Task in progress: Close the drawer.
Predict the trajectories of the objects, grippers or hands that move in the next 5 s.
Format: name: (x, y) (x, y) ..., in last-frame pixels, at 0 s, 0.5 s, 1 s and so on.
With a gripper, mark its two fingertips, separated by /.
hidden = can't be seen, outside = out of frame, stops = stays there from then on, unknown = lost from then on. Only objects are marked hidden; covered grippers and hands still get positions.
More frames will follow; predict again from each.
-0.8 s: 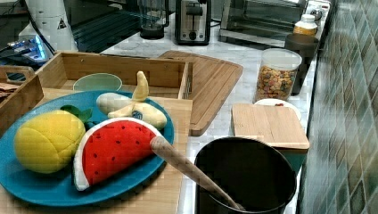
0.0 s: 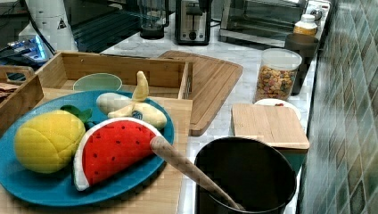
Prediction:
wooden drawer: (116, 83) (116, 83) (116, 83) (116, 83) (116, 83) (116, 83) (116, 83) (116, 84) (114, 88) (111, 98) (106, 110)
robot gripper: (204, 11)/(206, 9) (194, 22)/(196, 20) (176, 31)/(178, 28) (158, 40)/(160, 37) (144, 48)/(146, 46) (132, 56)/(134, 53) (126, 59)/(128, 57) (120, 63)/(123, 60) (117, 68)/(119, 65) (111, 75)/(113, 72) (104, 83)/(106, 80)

